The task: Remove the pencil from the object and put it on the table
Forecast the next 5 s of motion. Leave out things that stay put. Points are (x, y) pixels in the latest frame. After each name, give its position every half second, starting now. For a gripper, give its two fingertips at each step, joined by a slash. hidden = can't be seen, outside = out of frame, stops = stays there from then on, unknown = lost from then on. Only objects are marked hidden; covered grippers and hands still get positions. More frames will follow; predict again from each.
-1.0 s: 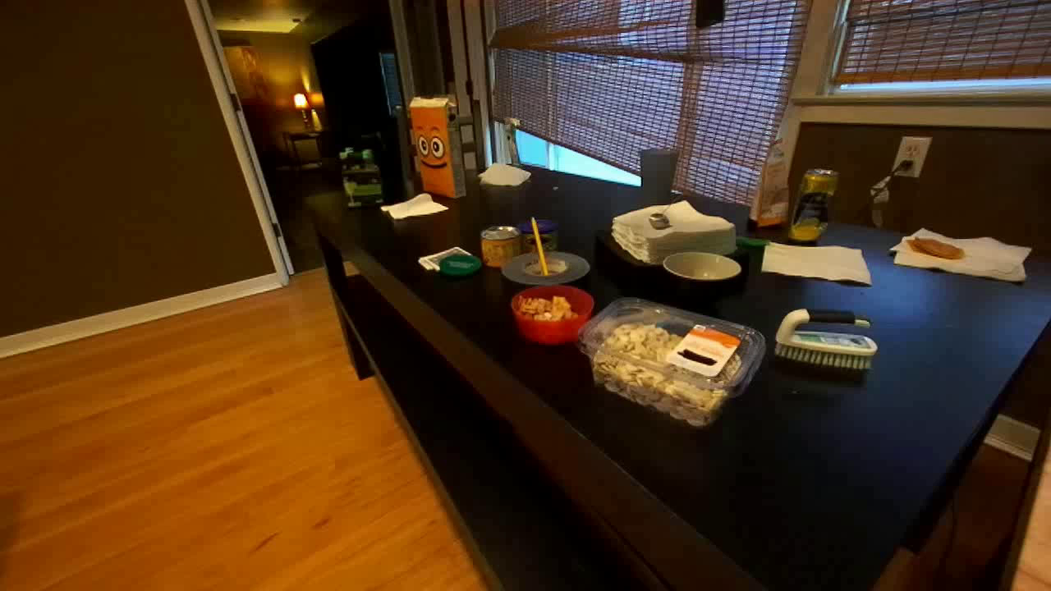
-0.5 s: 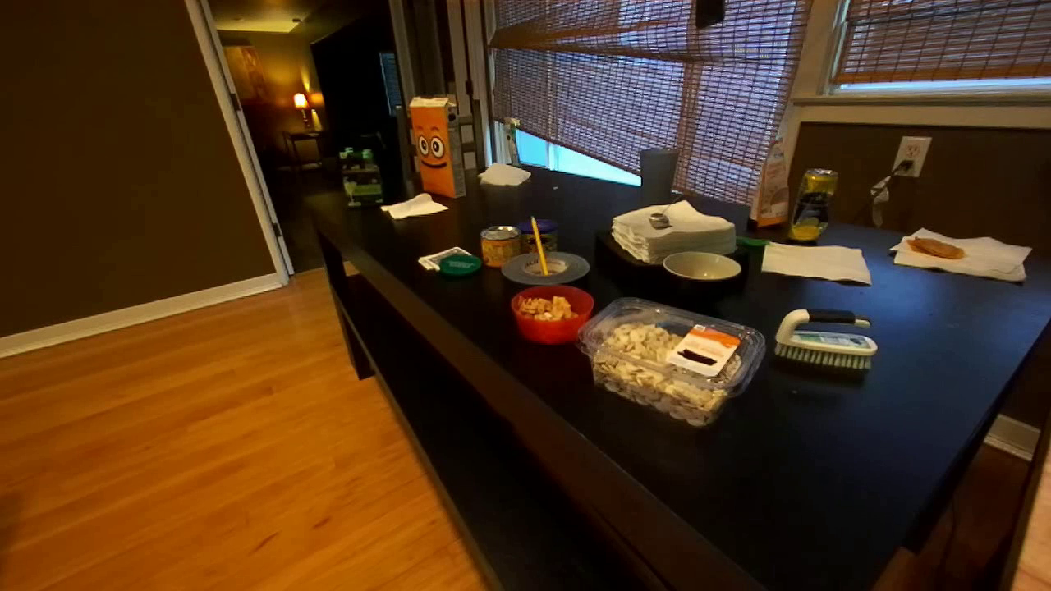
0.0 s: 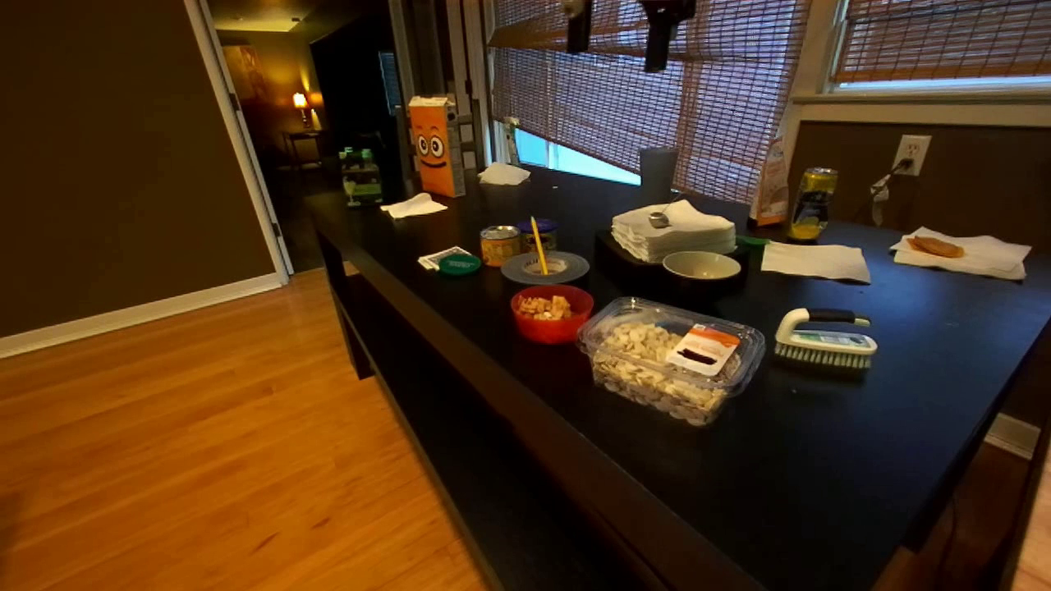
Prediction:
yellow pencil: (539, 246) (539, 246) (539, 246) (539, 246) (539, 246) (539, 246) (539, 246) (538, 245) (539, 220) (580, 146) (708, 112)
gripper: (655, 71)/(584, 54) (595, 166)/(530, 158) (587, 194)/(527, 187) (573, 213)/(517, 209) (566, 230)/(514, 231) (554, 242)/(510, 243) (545, 241)/(521, 242) (543, 247)/(529, 248) (533, 212)/(528, 212) (584, 113)/(579, 113) (715, 72)/(710, 75)

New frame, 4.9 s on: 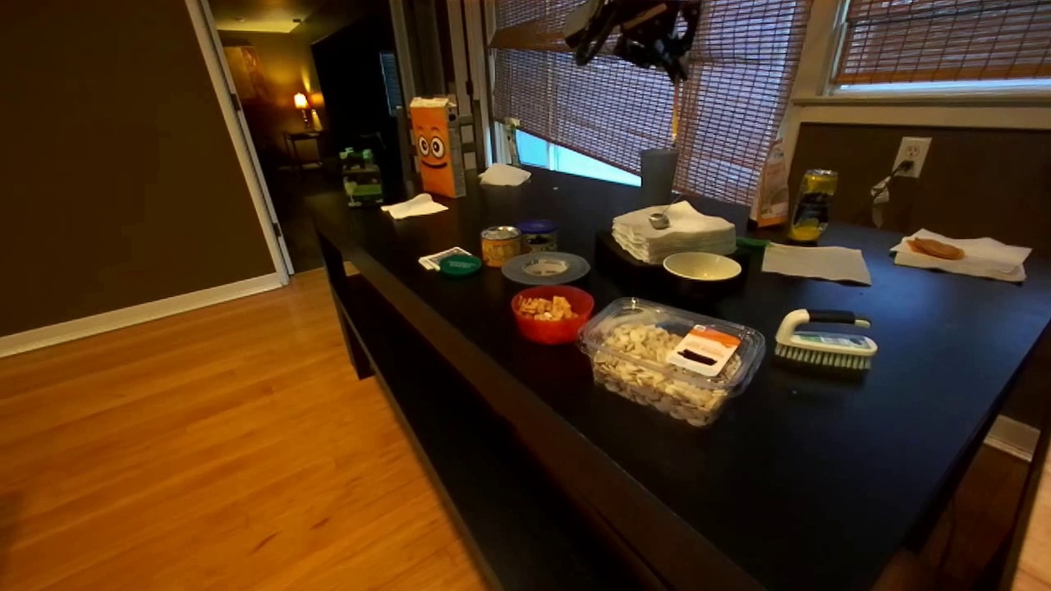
yellow pencil: (677, 108) (789, 123) (803, 138) (835, 141) (855, 147) (852, 154) (840, 180) (837, 211) (831, 240) (825, 250) (822, 273)
gripper: (681, 76)/(676, 78) (792, 97)/(786, 102) (801, 117)/(795, 122) (828, 111)/(823, 116) (840, 143)/(837, 149) (832, 152)/(829, 158) (812, 184)/(810, 188) (816, 217)/(815, 221) (810, 248)/(809, 250) (804, 260)/(803, 261) (809, 256)/(807, 261)

